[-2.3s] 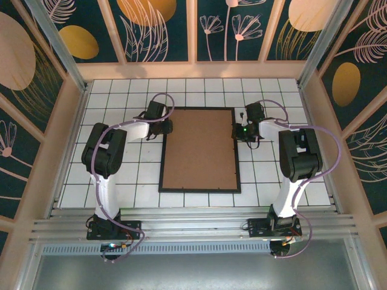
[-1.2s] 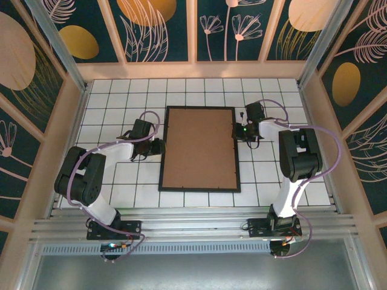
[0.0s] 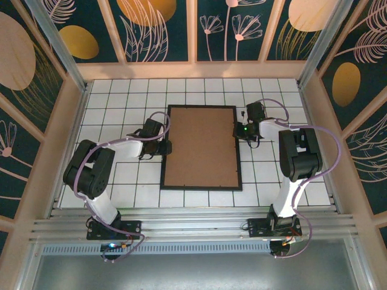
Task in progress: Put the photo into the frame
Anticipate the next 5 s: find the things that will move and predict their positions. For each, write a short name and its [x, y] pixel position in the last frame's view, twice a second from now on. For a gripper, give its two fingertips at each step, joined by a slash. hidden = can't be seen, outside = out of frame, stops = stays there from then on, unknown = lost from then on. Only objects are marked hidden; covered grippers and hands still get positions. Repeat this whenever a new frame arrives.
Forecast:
black picture frame with photo: [201, 147] [201, 147] [201, 147] [201, 147] [201, 147] [201, 147] [201, 147] [199, 147] [188, 143] stops
robot's left gripper: [162, 149]/[170, 149] [155, 147]/[166, 146] [157, 166]/[164, 165] [158, 169]/[164, 168] [160, 171]/[166, 170] [160, 171]/[169, 170] [152, 151]/[164, 150] [156, 137]/[170, 134] [167, 135]/[180, 133] [203, 153]/[213, 164] [203, 169]/[207, 183]
robot's right gripper: [235, 134]/[237, 135] [234, 134]/[237, 135] [234, 134]/[237, 135] [234, 134]/[237, 135] [234, 134]/[237, 135] [235, 133]/[237, 134] [234, 133]/[240, 134] [232, 138]/[242, 142] [217, 130]/[224, 134] [228, 127]/[237, 132] [229, 138]/[239, 143]

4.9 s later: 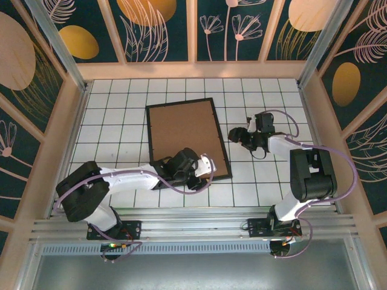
black picture frame with photo: [186, 143] [186, 143] [186, 142] [186, 140] [183, 136] [181, 132] [180, 129] [178, 128] [174, 126] [168, 116] [175, 103]
robot's left gripper: [204, 166]/[209, 181] [203, 172]/[205, 184] [203, 173]/[205, 182] [206, 174]/[207, 178] [206, 164]/[207, 167] [205, 161]/[208, 169] [200, 154]/[206, 168] [196, 150]/[200, 159] [194, 150]/[196, 154] [188, 132]/[190, 135] [180, 93]/[185, 95]
robot's right gripper: [229, 137]/[239, 142] [229, 140]/[238, 145] [228, 142]/[237, 148] [226, 149]/[236, 154] [223, 156]/[231, 162] [221, 156]/[223, 158] [219, 153]/[220, 155] [218, 150]/[219, 152] [219, 143]/[222, 148] [237, 108]/[243, 114] [243, 106]/[252, 111]

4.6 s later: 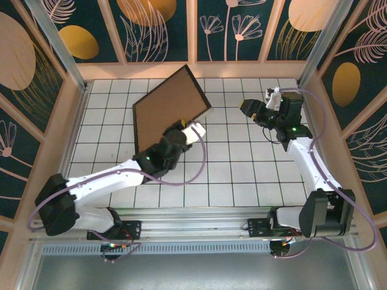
black picture frame with photo: [167, 111] [177, 101] [188, 92] [181, 104] [174, 117] [182, 121] [191, 129] [191, 131] stops
robot's left gripper: [184, 122]/[187, 125] [179, 87]/[184, 90] [164, 76]/[168, 77] [139, 94]/[141, 91] [137, 117]/[138, 114] [148, 128]/[148, 125] [157, 148]/[157, 141] [151, 156]/[155, 142] [134, 127]/[151, 117] [141, 122]/[159, 118] [144, 132]/[158, 129]
robot's right gripper: [240, 105]/[246, 110] [244, 106]/[252, 111] [239, 107]/[248, 111] [237, 108]/[247, 112] [222, 123]/[233, 127] [221, 133]/[232, 140] [224, 137]/[235, 145] [225, 138]/[236, 145] [221, 139]/[234, 146] [217, 139]/[229, 146] [215, 132]/[227, 140]

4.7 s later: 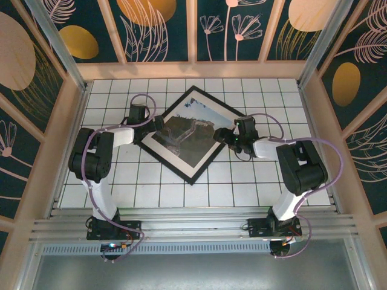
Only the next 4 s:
robot's left gripper: [142, 125]/[159, 121] [148, 138]/[161, 135] [159, 153]/[172, 151] [131, 132]/[151, 127] [97, 129]/[118, 119] [97, 132]/[119, 125] [103, 134]/[124, 130] stops
robot's right gripper: [215, 136]/[228, 143] [218, 126]/[230, 134] [221, 115]/[233, 123] [247, 104]/[264, 111] [270, 120]/[291, 128] [268, 127]/[288, 134] [265, 124]/[285, 130] [266, 130]/[286, 135] [266, 129]/[286, 134]

